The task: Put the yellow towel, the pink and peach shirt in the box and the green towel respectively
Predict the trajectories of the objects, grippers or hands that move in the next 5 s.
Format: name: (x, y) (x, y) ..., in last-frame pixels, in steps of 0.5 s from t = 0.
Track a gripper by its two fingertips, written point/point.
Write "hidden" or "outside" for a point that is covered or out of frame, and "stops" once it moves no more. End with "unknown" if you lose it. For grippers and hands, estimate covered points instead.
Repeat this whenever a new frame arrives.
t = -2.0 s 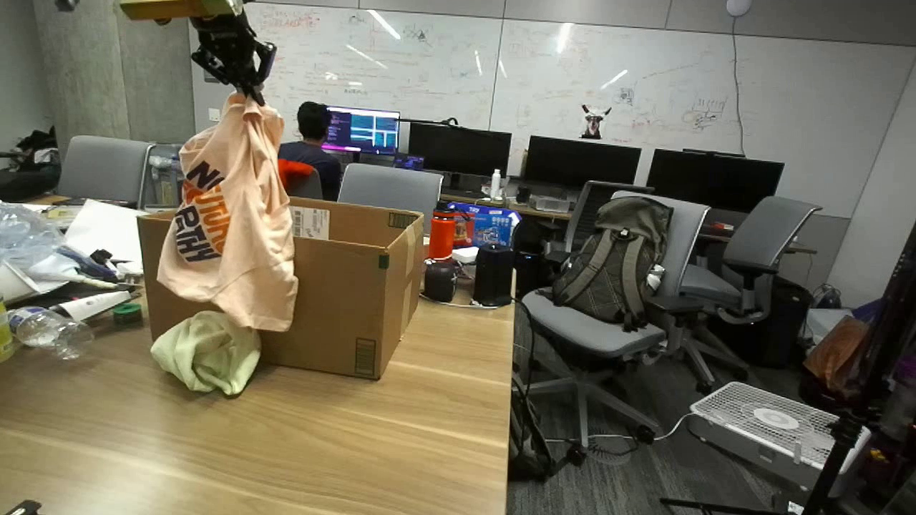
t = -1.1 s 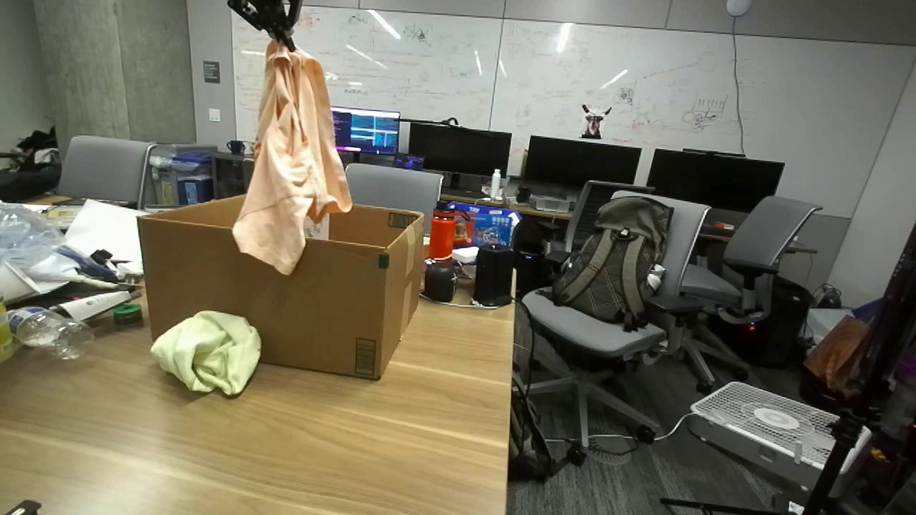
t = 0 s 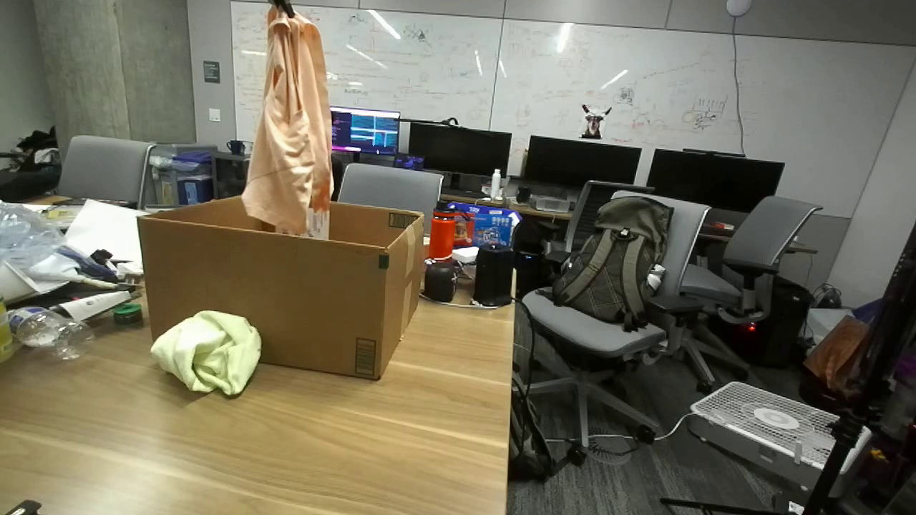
gripper: (292, 19)/(289, 19) (307, 44)/(293, 46) (322, 49)/(285, 57) (312, 59)/(269, 68) (281, 71)/(231, 76) (241, 114)/(184, 116) (204, 166)/(140, 165) (183, 206)/(115, 203) (175, 241)/(106, 237) (166, 288)/(98, 282) (170, 306)/(106, 300)

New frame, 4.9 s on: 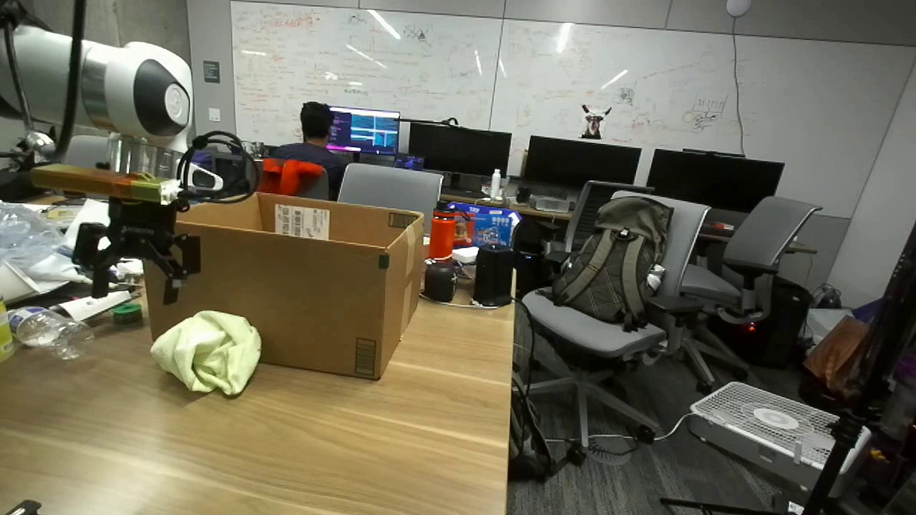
gripper: (169, 304)/(104, 298) (177, 308)/(115, 301) (182, 318)/(122, 310) (187, 324)/(129, 316) (188, 330)/(131, 323) (188, 351)/(131, 344) (193, 356)/(137, 348) (210, 346)/(156, 340) (221, 351)/(168, 346) (231, 348)/(181, 343) (227, 346)/(204, 344)

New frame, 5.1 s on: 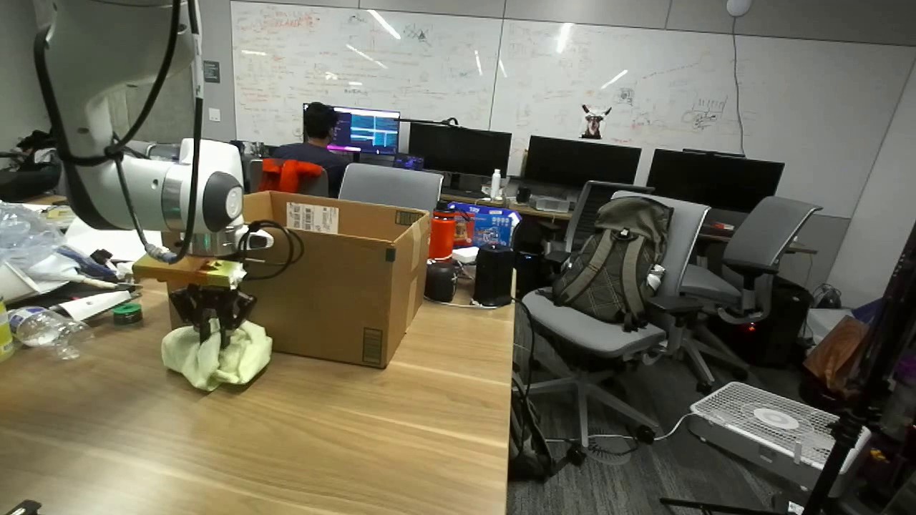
light green towel: (218, 352) (219, 347) (218, 343) (214, 338) (210, 315) (204, 282) (213, 222) (241, 168) (270, 154) (297, 158) (313, 165)
gripper: (226, 346)/(207, 344) (219, 337)/(217, 337) (210, 312)/(208, 312) (200, 300)/(198, 300) (194, 272)/(192, 272) (186, 239)/(184, 239) (196, 174)/(194, 174) (225, 111)/(223, 111) (265, 109)/(263, 110) (293, 114)/(291, 115) (307, 127)/(306, 128)

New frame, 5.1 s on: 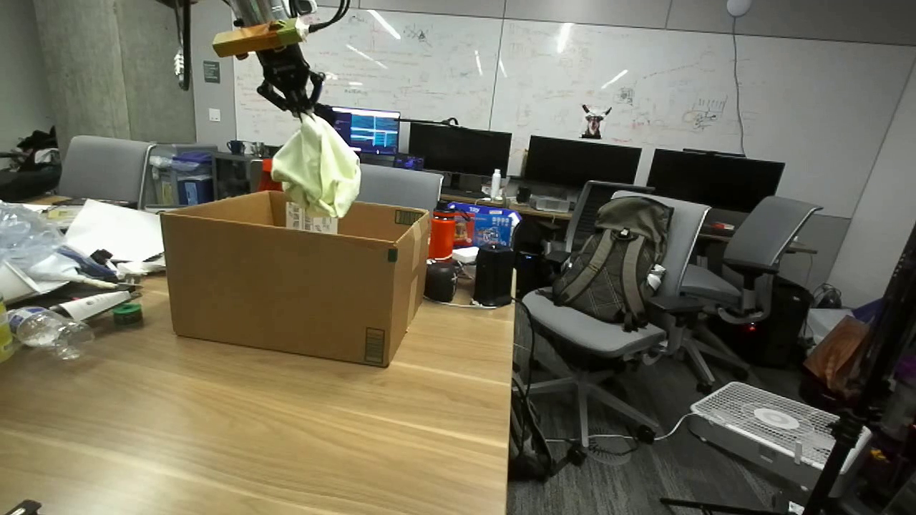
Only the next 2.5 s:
gripper: (312, 129)/(310, 129) (335, 129)/(314, 133) (337, 124)/(294, 132) (313, 115)/(266, 119) (279, 100)/(223, 100) (248, 69)/(182, 65)

